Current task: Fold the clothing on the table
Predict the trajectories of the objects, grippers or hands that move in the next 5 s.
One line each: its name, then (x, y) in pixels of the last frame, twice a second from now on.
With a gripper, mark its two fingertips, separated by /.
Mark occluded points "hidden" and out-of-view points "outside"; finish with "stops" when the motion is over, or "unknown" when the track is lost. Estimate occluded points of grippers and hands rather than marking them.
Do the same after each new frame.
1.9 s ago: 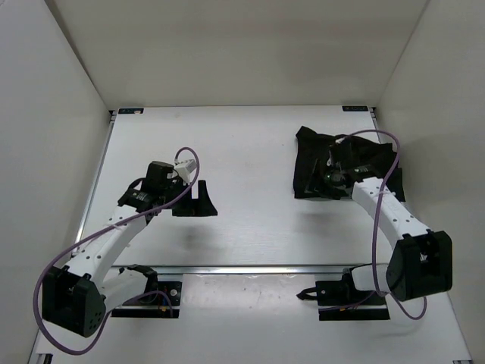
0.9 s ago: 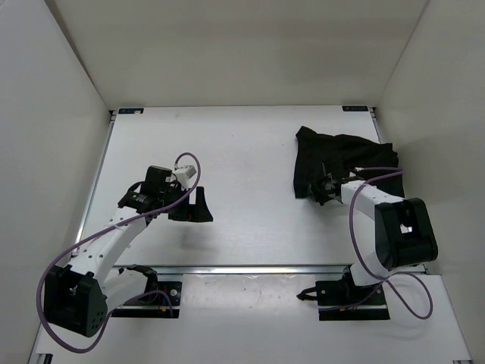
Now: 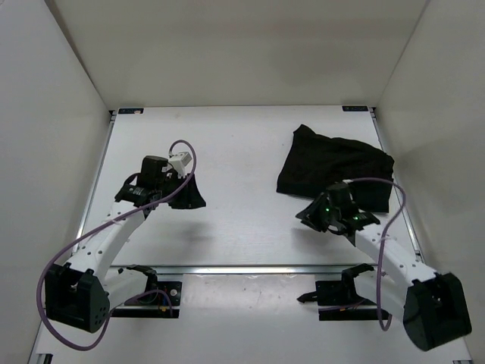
black pleated skirt: (334, 168) (334, 168) (330, 169) (306, 179) (296, 196) (296, 196) (278, 184) (258, 168) (250, 143) (256, 169) (254, 172)
left gripper: (206, 206)/(203, 200) (206, 206)/(203, 201) (203, 204)/(200, 198) (205, 201)/(202, 196) (221, 199)/(219, 192) (233, 203)/(232, 197) (212, 162)/(212, 155) (190, 119)/(191, 111) (187, 116)/(188, 109) (200, 205)/(201, 201) (195, 209)/(204, 202)
right gripper: (296, 216)/(301, 222) (286, 195)/(292, 210) (283, 185)/(287, 194) (275, 203)/(280, 209) (308, 242)/(312, 247) (309, 243)/(314, 249) (308, 197)/(312, 201) (303, 145)/(307, 149) (281, 116)/(286, 121) (289, 198)/(298, 204) (300, 209)/(311, 219)

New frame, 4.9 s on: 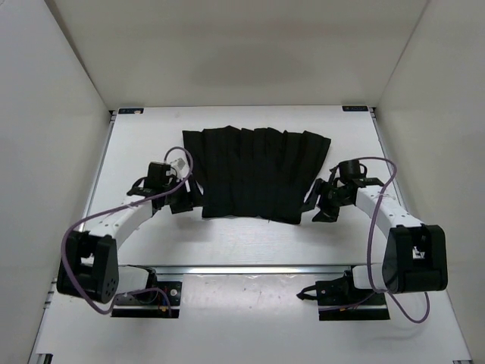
black pleated skirt: (255, 172) (253, 169) (252, 172) (253, 183) (255, 181) (256, 179) (252, 178) (240, 174) (229, 174) (225, 182) (223, 185)
left gripper: (194, 210)/(205, 202) (198, 206)/(202, 200) (199, 203)/(200, 198) (196, 201)/(197, 196) (190, 167)/(207, 153) (193, 187)/(209, 173) (198, 203)/(209, 192) (203, 201)/(209, 193) (206, 200)/(208, 195) (199, 207)/(201, 201) (194, 211)/(197, 204)
right gripper: (301, 210)/(312, 221) (297, 204)/(304, 210) (296, 200)/(300, 203) (300, 200)/(305, 203) (299, 159)/(307, 165) (310, 177)/(309, 188) (306, 186)/(300, 199) (265, 156)/(265, 168) (215, 149)/(221, 155) (207, 162)/(214, 167) (203, 159)/(210, 164)

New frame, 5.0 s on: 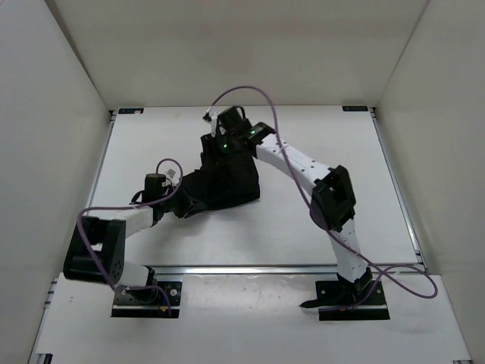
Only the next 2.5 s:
black pleated skirt: (223, 184) (218, 186) (213, 188) (212, 189) (215, 187) (225, 179)
left gripper: (194, 211)/(197, 204) (184, 192)/(187, 186) (173, 172)/(176, 169) (178, 195)/(182, 188) (190, 208)/(195, 200) (194, 188)/(205, 177)
right gripper: (203, 158)/(211, 163) (195, 165)/(203, 170) (186, 173)/(195, 178) (213, 167)/(223, 170) (247, 181)/(253, 183) (262, 192)/(266, 192)

